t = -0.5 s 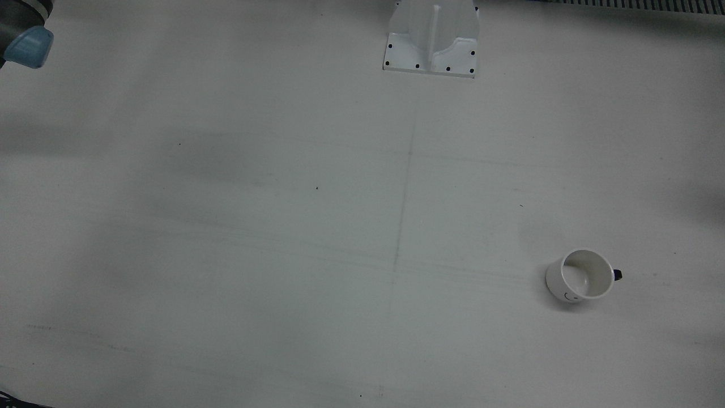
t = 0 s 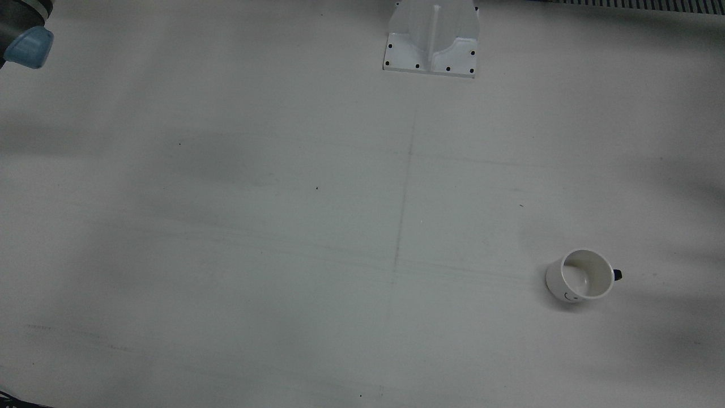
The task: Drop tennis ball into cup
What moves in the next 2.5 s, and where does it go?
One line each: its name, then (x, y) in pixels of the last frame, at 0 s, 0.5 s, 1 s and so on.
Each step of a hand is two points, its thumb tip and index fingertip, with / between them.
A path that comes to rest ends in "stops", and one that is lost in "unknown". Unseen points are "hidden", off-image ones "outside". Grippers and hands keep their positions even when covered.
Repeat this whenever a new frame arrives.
yellow-green tennis ball: hidden hidden hidden (631, 243) (608, 259) (585, 275)
white and black robot hand: outside outside outside (606, 229)/(600, 244) (617, 235)/(602, 266) (628, 242)/(603, 289)

